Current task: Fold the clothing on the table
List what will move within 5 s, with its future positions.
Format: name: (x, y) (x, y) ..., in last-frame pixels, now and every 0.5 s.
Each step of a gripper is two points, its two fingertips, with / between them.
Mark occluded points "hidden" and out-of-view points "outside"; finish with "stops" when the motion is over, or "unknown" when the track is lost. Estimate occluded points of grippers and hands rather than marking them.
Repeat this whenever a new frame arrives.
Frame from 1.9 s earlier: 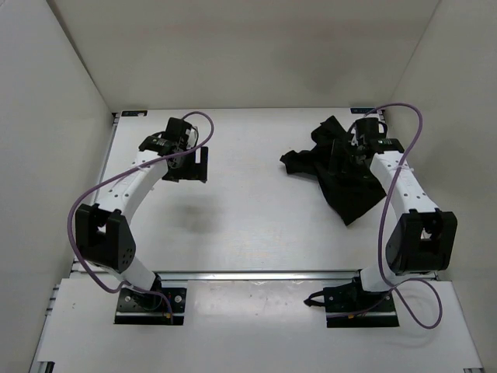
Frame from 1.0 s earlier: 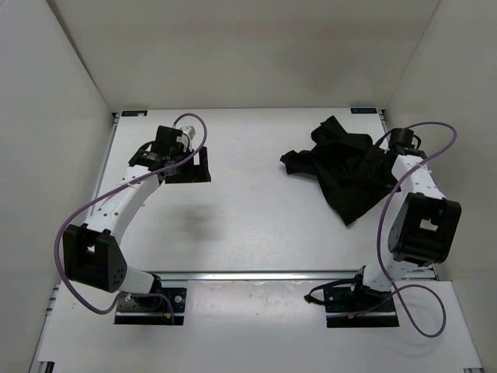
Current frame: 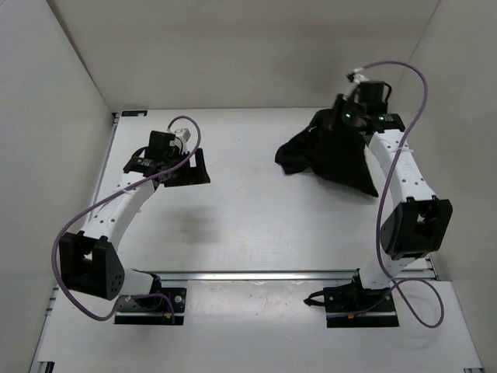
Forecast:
black pleated skirt: (330, 153) (309, 169) (288, 184) (268, 198) (268, 197) (268, 197) (265, 194) (262, 190) (262, 176) (256, 177) (250, 179)
robot's left gripper: (185, 182)/(209, 180) (178, 164)/(203, 162) (182, 177)/(207, 174) (227, 206)/(247, 208) (227, 204)/(247, 205) (223, 203)/(244, 204) (219, 201)/(240, 202) (218, 200)/(238, 200) (229, 208)/(247, 209) (232, 207)/(250, 205) (219, 196)/(237, 192)
robot's right gripper: (321, 123)/(321, 123) (300, 100)/(300, 100) (295, 200)/(295, 200) (313, 159)/(326, 162) (312, 207)/(333, 213) (308, 222)/(324, 232) (309, 223)/(314, 228) (314, 214)/(314, 214) (304, 144)/(304, 144) (263, 118)/(263, 118) (270, 140)/(270, 140)

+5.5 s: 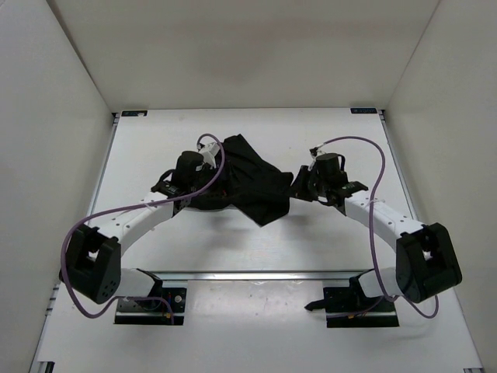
black pleated skirt: (244, 181) (244, 181) (244, 181) (245, 163) (237, 143) (229, 148) (230, 149) (229, 149) (228, 148) (230, 147) (250, 145)
robot's left gripper: (228, 193)/(248, 190) (227, 195)/(247, 192) (223, 190)/(243, 188) (228, 208)/(243, 202) (246, 195)/(254, 189) (249, 194)/(267, 190) (237, 196)/(258, 192) (237, 197)/(258, 193) (235, 195)/(248, 192) (239, 195)/(239, 195) (194, 148)/(194, 148)
robot's right gripper: (287, 193)/(287, 193) (279, 185)/(288, 188) (280, 190)/(280, 190) (252, 122)/(252, 122) (227, 90)/(227, 90) (230, 97)/(230, 97) (232, 95)/(232, 95) (225, 98)/(225, 98) (222, 99)/(222, 99) (229, 96)/(229, 96) (281, 80)/(281, 80)

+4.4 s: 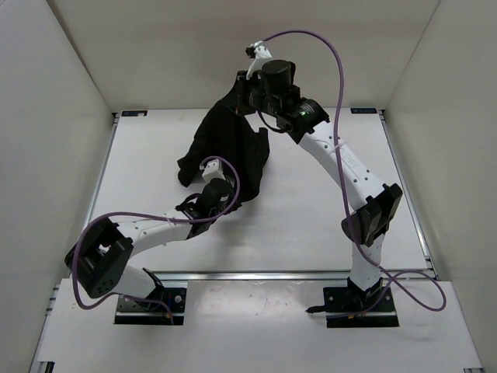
black pleated skirt: (227, 148) (247, 145) (248, 155) (207, 182) (195, 182) (198, 174) (203, 166) stops
robot's left gripper: (241, 195)/(241, 195) (199, 165)/(199, 165) (182, 137)/(182, 137) (202, 138)/(202, 138) (190, 141)/(190, 141) (189, 108)/(189, 108) stops
robot's right gripper: (224, 99)/(224, 99) (267, 83)/(267, 83) (351, 79)/(351, 79) (288, 142)/(295, 143) (230, 191)/(240, 190) (214, 189)/(225, 188) (208, 197)/(219, 195) (210, 207)/(222, 206) (217, 203)/(228, 202) (221, 202)/(232, 203) (216, 200)/(225, 201)

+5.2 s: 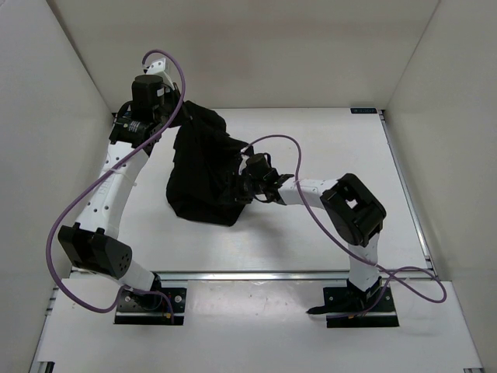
black pleated skirt: (204, 167) (214, 163) (242, 148) (245, 163) (252, 165) (249, 124) (263, 219) (268, 194) (250, 98) (255, 217) (255, 227)
robot's left gripper: (190, 109)/(190, 109) (187, 112)/(187, 112) (189, 110)/(189, 110) (200, 174)/(200, 174) (203, 100)/(203, 100) (199, 138)/(199, 138) (193, 223)/(193, 223) (207, 172)/(207, 172) (192, 100)/(192, 100) (193, 203)/(193, 203) (200, 202)/(200, 202)
robot's right gripper: (217, 203)/(225, 203) (221, 186)/(221, 186) (314, 89)/(314, 89) (315, 184)/(315, 184) (319, 108)/(319, 108) (324, 143)/(324, 143) (313, 230)/(313, 230) (321, 162)/(321, 162) (335, 99)/(335, 99) (313, 212)/(313, 212) (314, 206)/(314, 206)

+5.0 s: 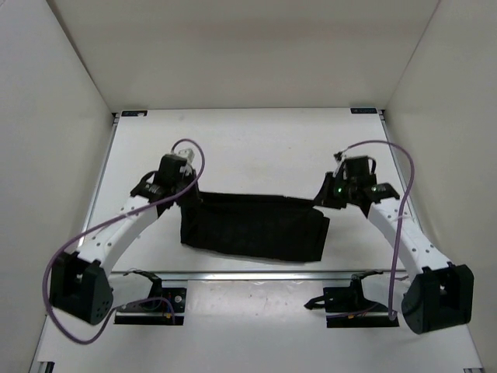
black pleated skirt: (255, 227) (259, 142) (253, 208) (252, 213) (246, 208) (246, 208) (248, 208) (250, 207) (251, 206) (256, 200) (260, 194)
robot's left gripper: (202, 198)/(202, 198) (201, 143)/(201, 143) (198, 201)/(198, 201) (197, 207)/(197, 207) (188, 189)/(210, 186) (198, 184)/(198, 184) (208, 218)/(208, 218) (213, 216)/(213, 216) (217, 217)/(217, 217) (240, 224)/(240, 224) (266, 209)/(266, 209)
robot's right gripper: (315, 201)/(315, 201) (325, 141)/(325, 141) (317, 207)/(317, 207) (308, 203)/(308, 203) (304, 184)/(311, 186) (301, 206)/(318, 209) (292, 224)/(312, 230) (292, 220)/(312, 227) (300, 223)/(300, 223) (298, 185)/(298, 185) (268, 189)/(268, 189)

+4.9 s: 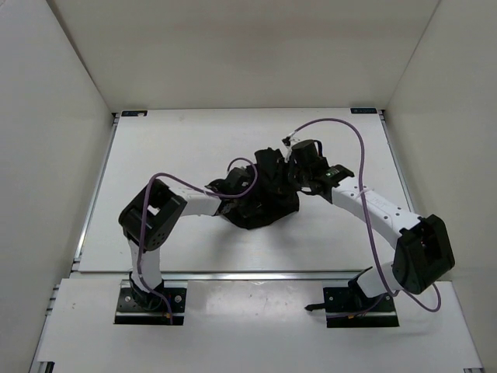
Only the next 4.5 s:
black pleated skirt: (262, 194) (253, 191) (253, 191) (262, 188) (259, 187) (257, 187) stops
robot's left gripper: (266, 211)/(266, 211) (230, 203)/(230, 203) (226, 214)/(226, 214) (251, 211)/(251, 211) (243, 209)/(243, 209) (243, 213)/(243, 213) (219, 199)/(219, 199) (221, 198)/(221, 198) (223, 199)/(223, 199) (255, 189)/(255, 189)
robot's right gripper: (269, 188)/(269, 188) (277, 180)/(277, 180) (272, 184)/(272, 184) (257, 175)/(257, 175) (252, 192)/(252, 192) (233, 182)/(247, 182) (265, 163)/(265, 163) (252, 195)/(252, 195) (243, 206)/(243, 206) (267, 152)/(267, 152)

